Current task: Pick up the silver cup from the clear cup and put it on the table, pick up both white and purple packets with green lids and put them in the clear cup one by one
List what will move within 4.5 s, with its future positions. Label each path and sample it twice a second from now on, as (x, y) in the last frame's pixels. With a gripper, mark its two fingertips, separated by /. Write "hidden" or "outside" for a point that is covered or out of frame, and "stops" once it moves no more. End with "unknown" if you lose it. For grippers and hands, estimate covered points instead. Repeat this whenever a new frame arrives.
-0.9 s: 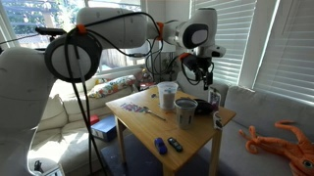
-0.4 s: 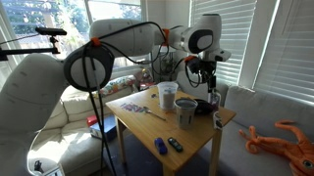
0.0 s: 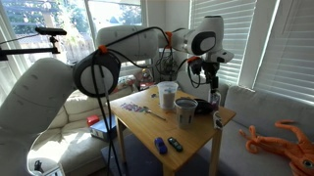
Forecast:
white and purple packet: (214, 98) (214, 98) (213, 99) (203, 87) (193, 75) (180, 68) (168, 73) (166, 77) (167, 78) (168, 79)
gripper: (213, 93)/(208, 85) (216, 95)/(213, 88) (215, 95)/(214, 92) (214, 90)/(213, 88) (205, 66)/(203, 65) (182, 61)/(180, 59) (170, 68)/(167, 67) (169, 71)/(167, 70) (170, 71)/(168, 70) (174, 71)/(167, 68)

